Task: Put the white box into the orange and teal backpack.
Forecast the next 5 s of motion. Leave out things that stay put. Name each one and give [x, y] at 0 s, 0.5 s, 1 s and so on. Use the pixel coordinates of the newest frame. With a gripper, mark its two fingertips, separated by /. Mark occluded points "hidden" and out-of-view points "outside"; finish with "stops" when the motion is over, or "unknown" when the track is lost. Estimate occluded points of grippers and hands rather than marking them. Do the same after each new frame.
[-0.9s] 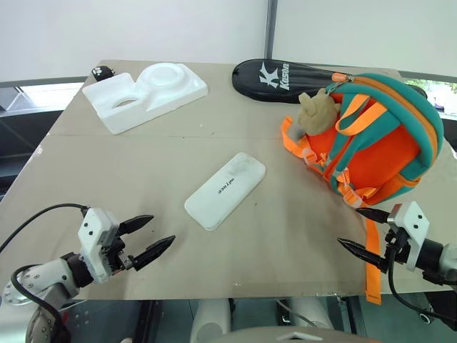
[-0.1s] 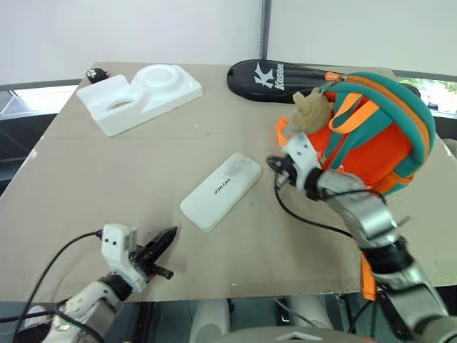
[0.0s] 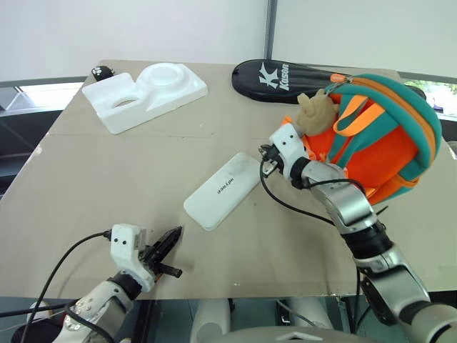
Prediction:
white flat box: [225, 191] [232, 197] [240, 204] [238, 206] [231, 207] [229, 205] [224, 184] [220, 159] [190, 120] [149, 111] [181, 132]
orange and teal backpack: [375, 139] [375, 139] [375, 139] [375, 139] [375, 139] [375, 139] [375, 139] [372, 137] [352, 129] [310, 130] [309, 140]
tan plush zipper charm: [317, 113] [317, 113] [317, 113] [317, 113] [317, 113] [317, 113] [317, 113] [315, 108] [300, 97] [255, 126] [266, 153]
left gripper: [180, 226]/[182, 228] [186, 214]/[188, 216] [193, 202]/[193, 204] [203, 208]/[206, 206] [211, 211]/[216, 204] [216, 207]/[220, 203] [214, 187]/[218, 184] [213, 163]/[216, 159] [186, 128]/[189, 123] [144, 124]/[146, 119] [173, 141]/[176, 142]
right gripper: [261, 147]/[259, 150] [273, 171]/[272, 175] [285, 196]/[285, 199] [283, 194]/[283, 197] [277, 193]/[277, 197] [282, 192]/[281, 197] [347, 166]/[323, 178] [339, 120]/[320, 130] [305, 114]/[302, 116] [273, 142]/[271, 145] [293, 164]/[292, 167]

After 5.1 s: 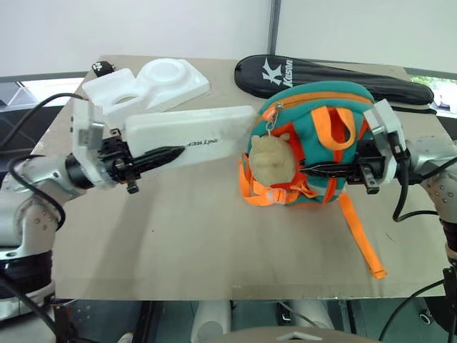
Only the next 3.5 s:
white flat box: [191, 137] [221, 141] [287, 139] hidden hidden hidden hidden hidden
orange and teal backpack: [311, 143] [321, 142] [316, 147] [308, 143] [312, 139] [293, 130] [291, 123] [291, 120]
tan plush zipper charm: [271, 159] [286, 175] [257, 169] [255, 160] [264, 152] [211, 132] [207, 165] [203, 142]
left gripper: [182, 145]/[186, 148] [206, 151]/[209, 153] [260, 142]/[264, 158] [257, 136]/[261, 161] [274, 161]/[279, 158] [219, 139]/[223, 133] [212, 169]/[216, 169] [202, 144]/[218, 150]
right gripper: [300, 168]/[299, 171] [301, 161]/[301, 164] [288, 168]/[287, 171] [287, 159]/[285, 162] [286, 152]/[285, 155] [313, 110]/[311, 114] [328, 107]/[326, 111] [325, 114]/[296, 133]

